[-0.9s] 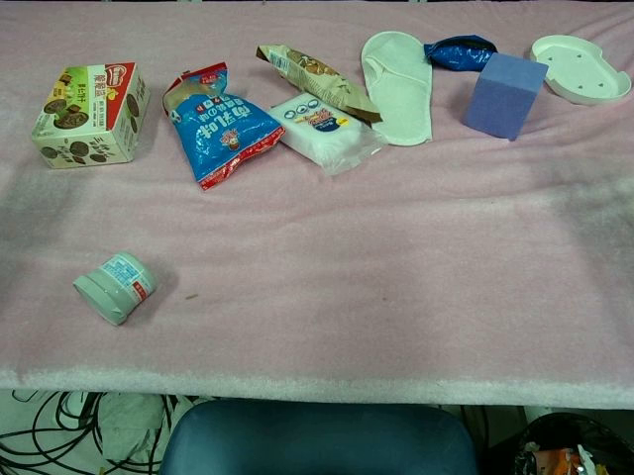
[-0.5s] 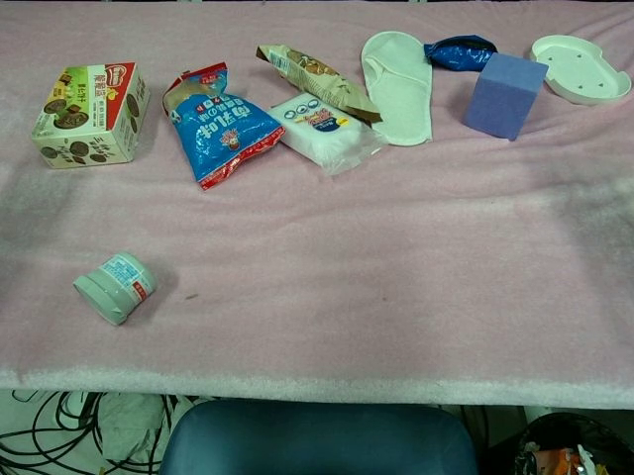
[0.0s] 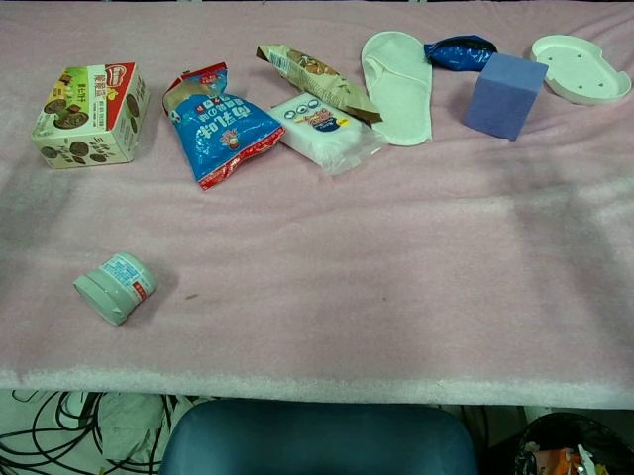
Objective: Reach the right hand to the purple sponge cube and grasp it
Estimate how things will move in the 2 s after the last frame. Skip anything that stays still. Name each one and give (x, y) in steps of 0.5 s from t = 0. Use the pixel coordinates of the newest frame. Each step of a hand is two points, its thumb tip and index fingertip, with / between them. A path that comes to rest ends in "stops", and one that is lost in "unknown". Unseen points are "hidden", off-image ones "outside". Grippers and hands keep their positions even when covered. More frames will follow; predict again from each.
purple sponge cube: (505, 96) (505, 96) (505, 96) (508, 96) (498, 64)
right robot hand: outside outside (448, 97)/(435, 6) (477, 114)/(474, 39) (489, 92)/(479, 27)

